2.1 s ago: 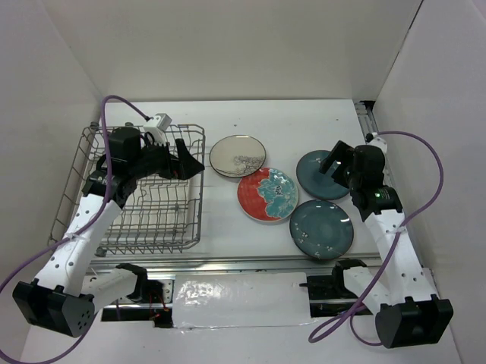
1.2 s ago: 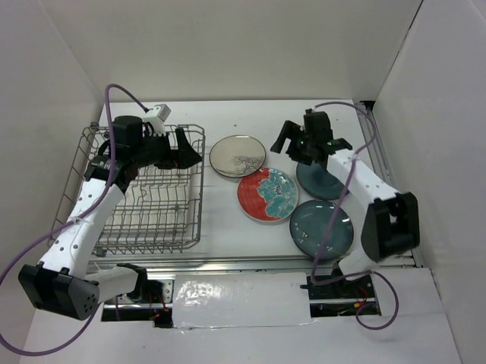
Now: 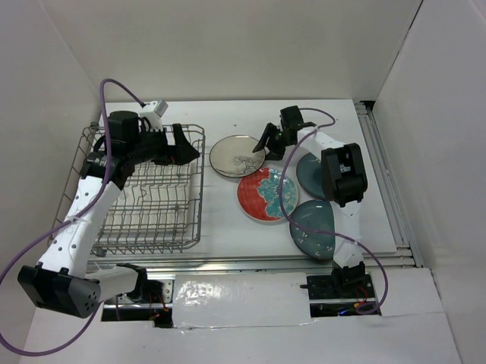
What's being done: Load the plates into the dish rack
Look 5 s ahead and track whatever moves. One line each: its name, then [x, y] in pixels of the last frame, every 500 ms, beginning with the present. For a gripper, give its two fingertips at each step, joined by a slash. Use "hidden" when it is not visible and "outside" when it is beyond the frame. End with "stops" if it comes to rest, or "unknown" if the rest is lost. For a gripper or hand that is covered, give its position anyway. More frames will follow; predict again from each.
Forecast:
cream plate with tree pattern: [238, 156] [238, 156] [237, 155] [236, 153] [248, 143] [260, 134] [253, 144] [243, 148] [241, 145] [224, 140] [170, 143]
robot's left gripper: [178, 152]/[198, 153] [178, 152]/[199, 154] [181, 153]/[201, 154] [182, 153]/[202, 155] [185, 146]/[205, 148] [194, 139]/[212, 138] [210, 143]/[222, 138] [217, 143]/[221, 140] [218, 141]/[218, 141] [198, 132]/[198, 132] [147, 139]/[147, 139]
robot's right gripper: [254, 152]/[265, 159] [259, 149]/[265, 154] [258, 153]/[262, 157] [260, 153]/[260, 153] [271, 144]/[271, 144] [286, 133]/[286, 133] [280, 140]/[280, 140] [271, 142]/[271, 142] [269, 139]/[269, 139] [265, 124]/[278, 132] [288, 124]/[304, 131]

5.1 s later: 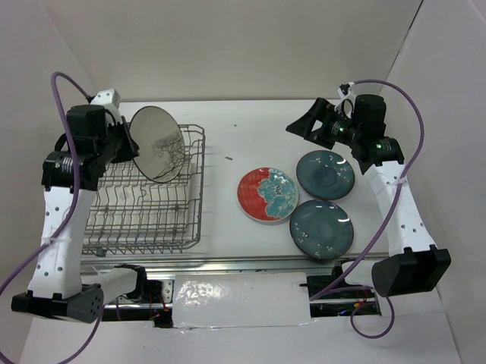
cream plate with tree pattern: [157, 144] [147, 160] [156, 170] [160, 175] [164, 176] [167, 178] [169, 177] [171, 176] stops
robot's left gripper: [136, 145]/[136, 145] [128, 162]/[128, 162] [137, 169]/[137, 169] [142, 174]/[142, 174] [147, 174]/[147, 174] [150, 176]/[150, 176] [154, 175]/[154, 175] [155, 172]/[156, 172] [141, 175]/[166, 173] [128, 151]/[160, 148] [155, 106]/[186, 110]
robot's right gripper: [288, 127]/[304, 136] [289, 130]/[306, 138] [290, 131]/[307, 139] [290, 131]/[307, 140] [290, 134]/[308, 143] [290, 137]/[308, 146] [290, 137]/[308, 146] [290, 137]/[308, 146] [290, 137]/[308, 146] [291, 150]/[310, 160] [314, 189]/[330, 206]

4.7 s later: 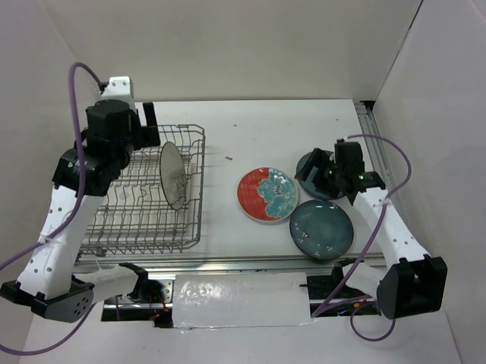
red plate with teal flower: [268, 194] [268, 194] [268, 194] [267, 194] [262, 193] [255, 191] [253, 184] [275, 146] [270, 127] [256, 125] [250, 129]
robot's left gripper: [119, 129]/[153, 127] [196, 115]/[222, 123] [189, 120]/[214, 127] [154, 112]/[182, 114] [156, 117]/[182, 119] [158, 123]/[184, 124] [163, 124]/[188, 126] [175, 124]/[197, 126] [196, 122]/[208, 121] [213, 126]/[219, 122] [218, 127]/[221, 124]
robot's right gripper: [297, 176]/[317, 188] [309, 188]/[325, 202] [289, 188]/[306, 196] [281, 192]/[296, 200] [272, 188]/[288, 198] [276, 193]/[281, 197] [276, 184]/[276, 184] [300, 151]/[300, 151] [300, 129]/[300, 130] [289, 125]/[289, 125] [281, 128]/[281, 128]

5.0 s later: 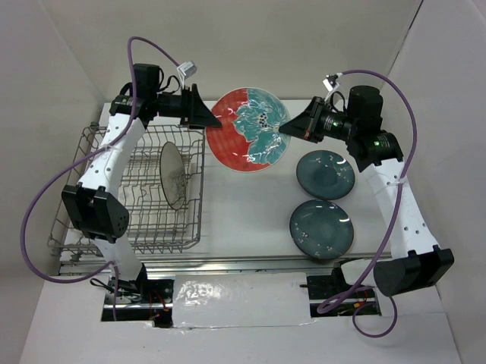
red plate with teal flower: [249, 130] [248, 129] [236, 121] [185, 97] [121, 105] [132, 131] [145, 157] [150, 163] [154, 167] [158, 171] [159, 173]
robot's left gripper: [218, 127]/[221, 124] [220, 125]/[220, 124] [211, 120]/[212, 119] [151, 96]/[152, 95] [96, 112]/[97, 111] [84, 132]/[85, 131] [123, 157]/[125, 157] [127, 162]/[128, 162] [136, 166]/[137, 166] [139, 169]/[141, 169] [142, 172]/[143, 172]
robot's right gripper: [280, 128]/[281, 128] [279, 128]/[280, 128] [272, 117]/[287, 123] [305, 98]/[327, 107] [310, 101]/[331, 112] [302, 110]/[322, 122] [300, 114]/[319, 125] [299, 115]/[318, 127] [299, 118]/[318, 130] [300, 119]/[319, 131] [304, 118]/[324, 130]

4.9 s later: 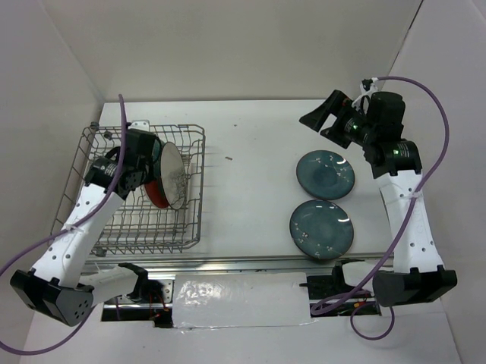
robot's left gripper: [141, 172]/[142, 172] [143, 173]/[145, 173] [144, 173]/[145, 173] [146, 171]/[147, 171] [153, 170]/[158, 170] [157, 157]/[168, 157] [152, 150]/[166, 150] [151, 117]/[169, 119] [204, 127]/[221, 133] [217, 133]/[233, 140] [219, 135]/[235, 142]
robot's right gripper: [302, 118]/[322, 131] [306, 122]/[326, 134] [305, 130]/[325, 143] [305, 131]/[325, 143] [304, 131]/[324, 143] [302, 132]/[322, 144] [296, 134]/[317, 145] [310, 171]/[330, 186] [341, 181]/[355, 201] [341, 183]/[353, 201] [339, 182]/[350, 200]

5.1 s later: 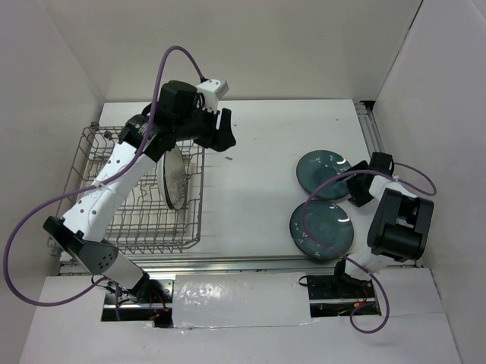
dark teal plate: [326, 175] [326, 175] [326, 175] [322, 171] [317, 161] [305, 146] [287, 140] [270, 140] [269, 141] [240, 125] [216, 111]
robot's left gripper: [220, 135]/[236, 142] [220, 138]/[237, 145] [214, 140]/[231, 146] [208, 140]/[225, 147] [229, 154]/[245, 157] [239, 131]/[253, 131] [247, 135]/[254, 132] [247, 135]/[254, 131] [250, 135]/[251, 134] [241, 132]/[242, 132] [170, 100]/[172, 100]
robot's right gripper: [339, 181]/[350, 199] [339, 180]/[346, 197] [338, 182]/[344, 196] [335, 182]/[335, 183] [337, 181]/[337, 182] [327, 152]/[327, 152] [313, 150]/[313, 150] [300, 147]/[300, 147] [299, 148]/[299, 148] [294, 134]/[309, 145] [308, 129]/[327, 138]

